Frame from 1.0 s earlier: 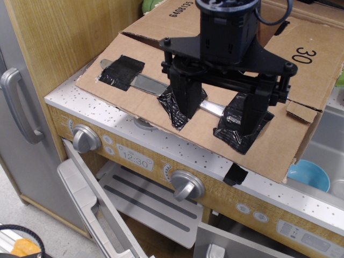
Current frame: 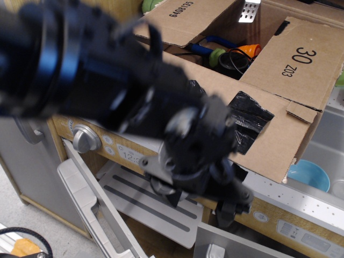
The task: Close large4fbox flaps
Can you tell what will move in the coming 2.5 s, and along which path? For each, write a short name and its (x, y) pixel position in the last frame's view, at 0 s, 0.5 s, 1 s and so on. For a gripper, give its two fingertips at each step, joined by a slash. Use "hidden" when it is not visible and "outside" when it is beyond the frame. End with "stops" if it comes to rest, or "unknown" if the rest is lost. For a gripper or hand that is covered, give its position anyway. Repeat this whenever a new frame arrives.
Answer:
cardboard box flap with taped knife: (195, 106) (196, 102) (196, 97) (200, 86) (206, 69) (211, 56)
black robot gripper: (175, 206)/(223, 228) (184, 190)/(232, 208) (193, 174)/(241, 189) (207, 147)/(259, 162) (226, 114)/(282, 130) (241, 88)/(300, 105)

